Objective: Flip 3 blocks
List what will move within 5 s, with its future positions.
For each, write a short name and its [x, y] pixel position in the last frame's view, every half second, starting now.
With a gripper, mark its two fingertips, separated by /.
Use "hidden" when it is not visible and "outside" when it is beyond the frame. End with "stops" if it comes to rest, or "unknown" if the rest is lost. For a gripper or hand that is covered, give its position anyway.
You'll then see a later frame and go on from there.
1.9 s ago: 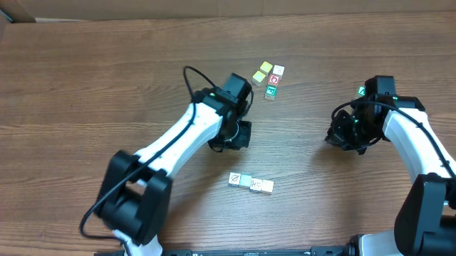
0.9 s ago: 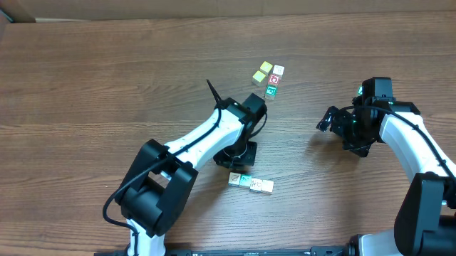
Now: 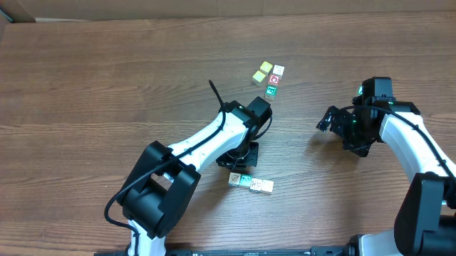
robot's left gripper: [238, 168]/[238, 168] [237, 170]/[237, 170] [239, 170]/[239, 170] [247, 170]/[247, 170] [246, 174]/[246, 174] [251, 168]/[251, 168] [249, 174]/[249, 174] [250, 173]/[250, 173] [242, 149]/[242, 149] [216, 153]/[216, 153] [215, 176]/[215, 176]
robot's right gripper: [318, 127]/[344, 145] [318, 127]/[344, 145] [318, 127]/[344, 145] [318, 127]/[344, 145] [318, 127]/[344, 145] [318, 127]/[344, 145] [318, 127]/[344, 145] [318, 127]/[344, 145] [318, 127]/[344, 145] [322, 149]/[325, 152] [305, 184]/[305, 184]

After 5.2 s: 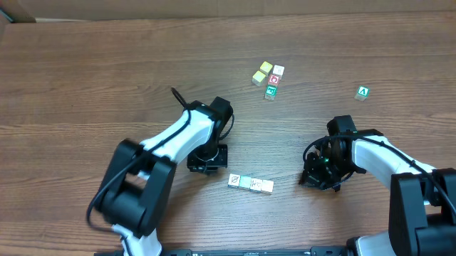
robot's left gripper: [211, 174]/[211, 174] [199, 158]/[199, 158] [210, 170]/[210, 170] [220, 171]/[220, 171] [225, 176]/[225, 176] [225, 178]/[225, 178] [223, 183]/[223, 183] stops
robot's right gripper: [300, 185]/[300, 185] [300, 170]/[300, 170] [288, 184]/[288, 184] [280, 188]/[280, 188] [278, 186]/[278, 186] [274, 186]/[274, 186] [273, 184]/[273, 184] [273, 182]/[273, 182] [279, 185]/[279, 185] [275, 185]/[275, 185] [271, 186]/[271, 186]

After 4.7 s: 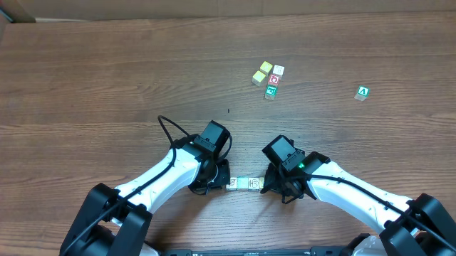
white block with crossed circle symbol: [232, 183] [230, 182] [231, 177] [231, 173] stops
white block with line drawing: [254, 184] [251, 185] [251, 184] [249, 184] [246, 186] [242, 190] [237, 191] stops
cream wooden block: [264, 183] [263, 186] [261, 188] [258, 190] [254, 194] [248, 199] [241, 202] stops
robot's left gripper: [220, 185]/[220, 185] [222, 184]/[222, 184] [221, 178]/[221, 178] [221, 170]/[222, 170] [221, 167]/[221, 167] [222, 165]/[222, 165] [223, 163]/[223, 163] [222, 162]/[222, 162] [210, 168]/[210, 168] [215, 169]/[215, 169] [218, 168]/[218, 168]
robot's right gripper: [274, 185]/[274, 185] [271, 186]/[271, 186] [268, 190]/[268, 190] [266, 194]/[266, 194] [261, 199]/[261, 199] [256, 205]/[256, 205] [248, 208]/[248, 208] [252, 206]/[252, 206] [249, 174]/[249, 174] [250, 175]/[250, 175] [246, 176]/[246, 176]

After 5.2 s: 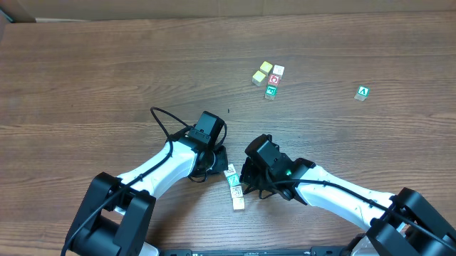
robot's right gripper: [244, 176]/[244, 176] [242, 180]/[242, 180] [243, 182]/[243, 182] [243, 182]/[243, 182] [262, 184]/[262, 184] [251, 190]/[251, 190] stops

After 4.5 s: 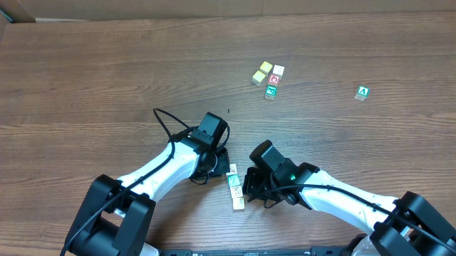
white block with crossed circle symbol: [232, 170] [232, 170] [232, 170] [232, 170] [231, 170] [231, 170] [231, 170] [231, 170] [230, 168] [229, 164] [228, 158]
teal letter Z block: [234, 181] [234, 181] [234, 181] [234, 181] [234, 181] [234, 181] [234, 181] [234, 180] [233, 178] [231, 174] [230, 168]
white block with line drawing: [237, 192] [236, 192] [235, 193] [234, 193] [234, 193] [234, 193] [234, 193] [234, 192] [233, 190] [231, 185] [230, 178]
robot's left gripper: [220, 171]/[220, 171] [220, 171]/[220, 171] [216, 183]/[216, 183] [218, 181]/[218, 181] [214, 189]/[214, 189] [214, 177]/[214, 177] [198, 168]/[198, 168] stops
robot's right gripper: [244, 190]/[244, 190] [247, 191]/[247, 191] [248, 197]/[248, 197] [244, 200]/[244, 200] [253, 207]/[253, 207] [246, 237]/[246, 237] [241, 223]/[241, 223] [240, 219]/[240, 219] [239, 213]/[239, 213] [234, 206]/[234, 206] [233, 199]/[233, 199]

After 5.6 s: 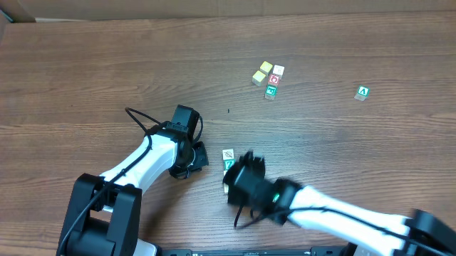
robot's left gripper: [198, 167]/[198, 167] [199, 170]/[199, 170] [199, 169]/[200, 169] [200, 169]/[200, 169] [200, 169]/[200, 169] [200, 169]/[200, 169] [200, 169]/[200, 169] [184, 146]/[200, 141] [163, 138]/[196, 127] stops
robot's right gripper: [236, 191]/[236, 191] [246, 162]/[246, 162] [245, 160]/[245, 160] [243, 166]/[243, 166] [239, 165]/[239, 165] [238, 166]/[238, 166] [242, 166]/[242, 166] [260, 140]/[278, 147] [276, 135]/[307, 139] stops

